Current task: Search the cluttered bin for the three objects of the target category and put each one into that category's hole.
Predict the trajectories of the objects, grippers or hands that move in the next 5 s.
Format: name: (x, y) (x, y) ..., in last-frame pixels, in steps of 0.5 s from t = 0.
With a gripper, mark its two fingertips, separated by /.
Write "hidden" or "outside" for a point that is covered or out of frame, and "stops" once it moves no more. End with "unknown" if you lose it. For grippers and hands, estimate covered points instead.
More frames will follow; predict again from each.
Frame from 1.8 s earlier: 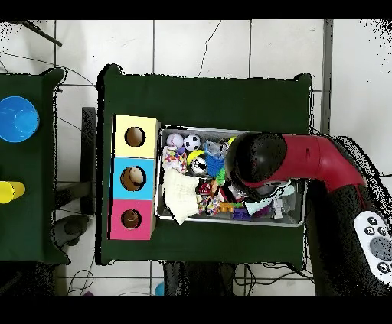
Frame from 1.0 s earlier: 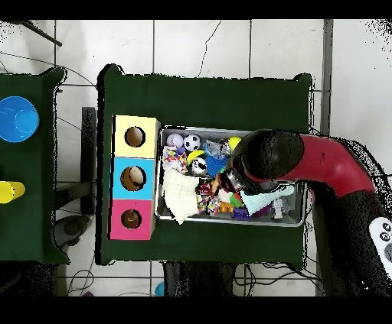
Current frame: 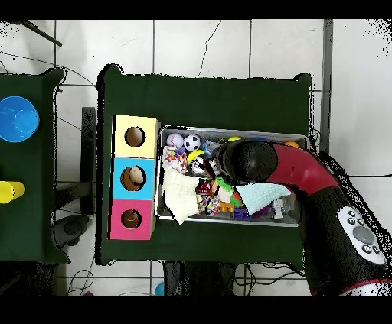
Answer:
yellow cup: (10, 191) (10, 191) (14, 194) (37, 209) hidden hidden hidden hidden hidden hidden hidden
gripper: (211, 164)/(222, 158) (197, 173)/(207, 167) (190, 185)/(199, 179) (185, 189)/(194, 183) (180, 190)/(190, 184) (179, 190)/(179, 190) (176, 193)/(176, 193) (175, 193)/(177, 192) (172, 195)/(181, 189) (172, 196)/(180, 190) (176, 195)/(176, 195)

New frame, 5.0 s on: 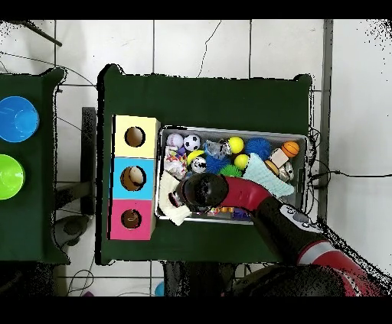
cream cloth: (176, 197) (176, 197) (196, 202) (215, 205) (231, 199) (243, 190) (251, 176) (252, 166) stops
gripper: (176, 195)/(176, 195) (176, 195)/(176, 195) (196, 195)/(196, 195) (218, 207)/(218, 207) (233, 200)/(233, 200) (247, 192)/(247, 192) (257, 172)/(258, 171) (250, 171)/(261, 163) (241, 170)/(251, 162) (222, 164)/(232, 157) (210, 160)/(220, 154)

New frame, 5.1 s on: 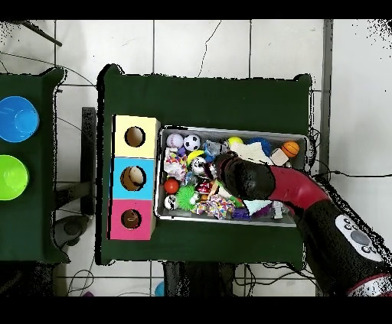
gripper: (207, 162)/(218, 156) (193, 169)/(202, 164) (177, 170)/(186, 164) (171, 169)/(180, 162) (166, 178)/(175, 171) (169, 184)/(178, 177) (177, 176)/(186, 169) (179, 163)/(189, 156) (181, 164)/(191, 158) (176, 177)/(185, 170) (180, 172)/(183, 169)

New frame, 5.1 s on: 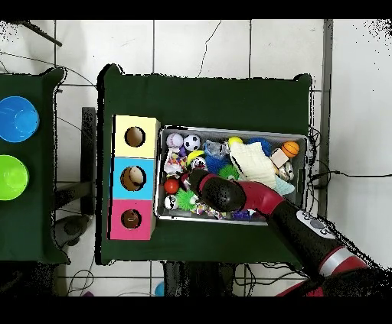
multicoloured crumpled wrapper: (175, 163) (173, 162) (180, 158) (194, 174) (200, 183) (195, 188) (192, 194) (190, 192) (188, 195) (191, 196) (192, 195)
gripper: (181, 171)/(181, 171) (177, 171)/(177, 171) (184, 169)/(184, 169) (198, 185)/(198, 185) (207, 193)/(207, 193) (205, 199)/(205, 199) (205, 207)/(205, 207) (203, 205)/(203, 205) (202, 207)/(202, 207) (205, 209)/(205, 209) (204, 206)/(206, 204)

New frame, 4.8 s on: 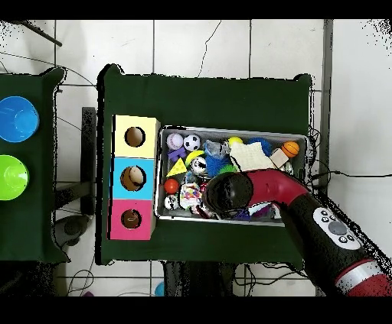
gripper: (205, 206)/(205, 206) (201, 208)/(208, 199) (201, 208)/(208, 199) (210, 203)/(218, 194) (229, 198)/(238, 190) (244, 188)/(253, 180) (259, 178)/(269, 170) (269, 168)/(279, 161) (263, 165)/(273, 157) (262, 168)/(271, 161) (271, 176)/(281, 168)

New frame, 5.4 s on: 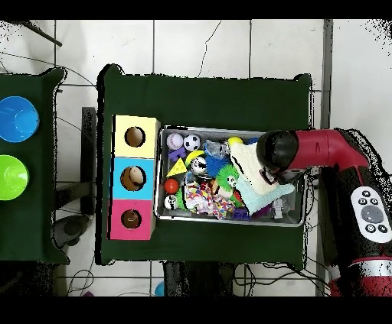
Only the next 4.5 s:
cream cloth: (254, 166) (255, 169) (256, 172) (258, 174) (260, 175) (259, 174) (255, 173) (239, 161) (217, 150) (200, 150)
light blue cloth: (261, 186) (261, 188) (262, 190) (263, 191) (265, 190) (262, 189) (255, 184) (241, 170) (220, 161) (198, 164)
gripper: (274, 180)/(283, 172) (272, 188)/(282, 181) (270, 190)/(279, 184) (271, 191)/(276, 188) (275, 192)/(275, 192) (273, 191)/(273, 191) (267, 190)/(267, 190) (244, 168)/(244, 168) (217, 156)/(217, 156) (198, 166)/(198, 166)

